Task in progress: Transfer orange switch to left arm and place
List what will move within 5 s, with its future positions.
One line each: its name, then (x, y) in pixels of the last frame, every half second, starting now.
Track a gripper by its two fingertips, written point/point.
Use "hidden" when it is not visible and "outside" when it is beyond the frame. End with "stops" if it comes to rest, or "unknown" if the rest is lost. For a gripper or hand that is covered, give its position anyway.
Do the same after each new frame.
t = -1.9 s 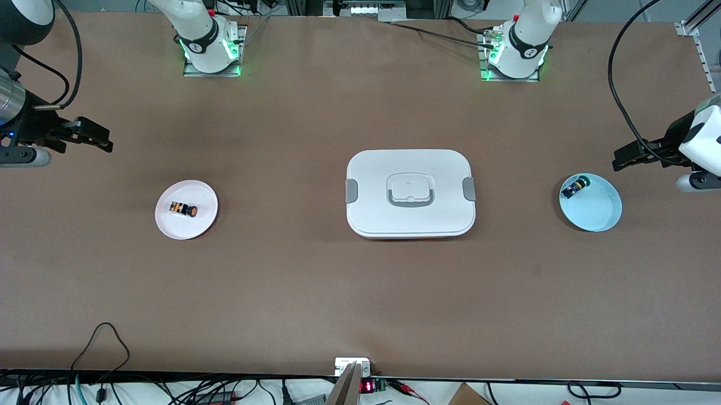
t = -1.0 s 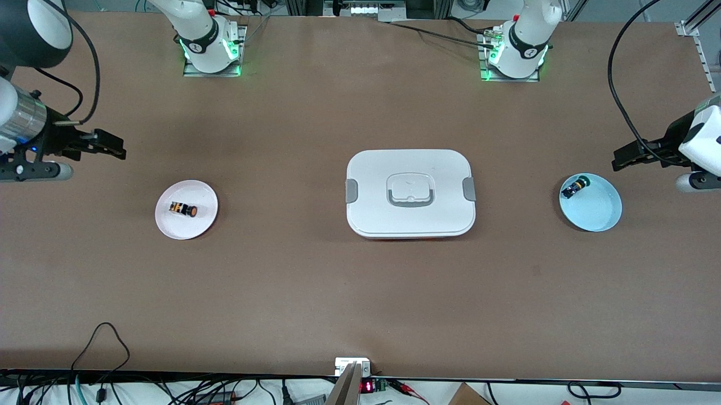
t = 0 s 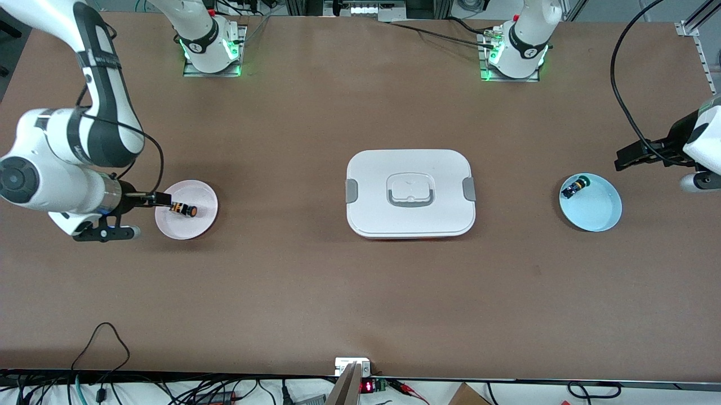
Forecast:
orange and black switch: (184, 209) (184, 209) (184, 209) (185, 209) (187, 209) (190, 209) (191, 209) (190, 206) (187, 199) (189, 188) (219, 182)
robot's left gripper: (617, 166)/(661, 163) (617, 166)/(661, 163) (617, 166)/(661, 162) (617, 165)/(661, 162) (617, 165)/(661, 162) (618, 165)/(662, 162) (618, 166)/(662, 162) (618, 166)/(662, 163) (618, 166)/(662, 163) (617, 166)/(660, 163) (606, 165)/(642, 162)
robot's right gripper: (132, 204)/(167, 203) (148, 211)/(180, 210) (159, 207)/(189, 206) (162, 204)/(190, 207) (166, 207)/(194, 211) (169, 209)/(198, 213) (176, 209)/(202, 212) (177, 211)/(198, 211) (164, 205)/(187, 201) (173, 198)/(197, 189) (211, 196)/(229, 177)

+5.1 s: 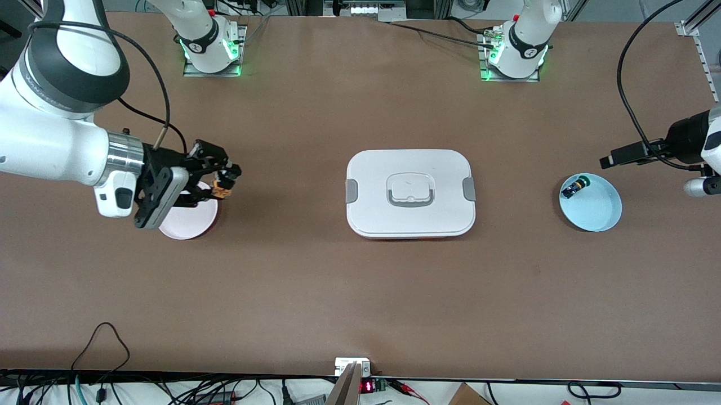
orange and black switch: (226, 181) (280, 161) (313, 156) (347, 152) (376, 149) (377, 150) (379, 151) (383, 155) (405, 170) (471, 181) (550, 182)
robot's left gripper: (601, 164)/(633, 161) (543, 164)/(550, 161) (480, 174)/(471, 167) (409, 174)/(400, 162) (373, 162)/(369, 153) (365, 160)/(363, 155) (366, 161)/(365, 159) (368, 164)/(367, 162) (391, 180)/(391, 179) (452, 195)/(456, 195) (536, 186)/(546, 187)
robot's right gripper: (223, 194)/(239, 171) (287, 177)/(290, 143) (342, 175)/(341, 139) (370, 172)/(368, 136) (386, 165)/(384, 129) (386, 166)/(384, 130) (386, 168)/(385, 132) (385, 171)/(384, 130) (375, 181)/(374, 134) (302, 205)/(304, 161) (243, 192)/(248, 156)

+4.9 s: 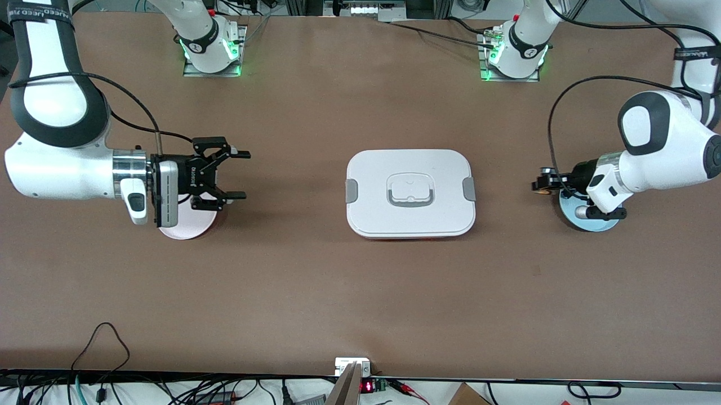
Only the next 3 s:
orange and black switch: (546, 181) (585, 187) (599, 199) (597, 206) (601, 208) stops
robot's left gripper: (529, 188)/(538, 188) (582, 190)/(594, 190) (594, 204)/(605, 204) (592, 212)/(603, 212) (600, 221)/(628, 222) (613, 211)/(653, 213) (618, 159)/(663, 158)
robot's right gripper: (247, 194)/(251, 157) (206, 182)/(228, 166) (152, 172)/(187, 165) (64, 176)/(111, 175) (69, 173)/(113, 172) (67, 156)/(110, 156) (65, 154)/(108, 154)

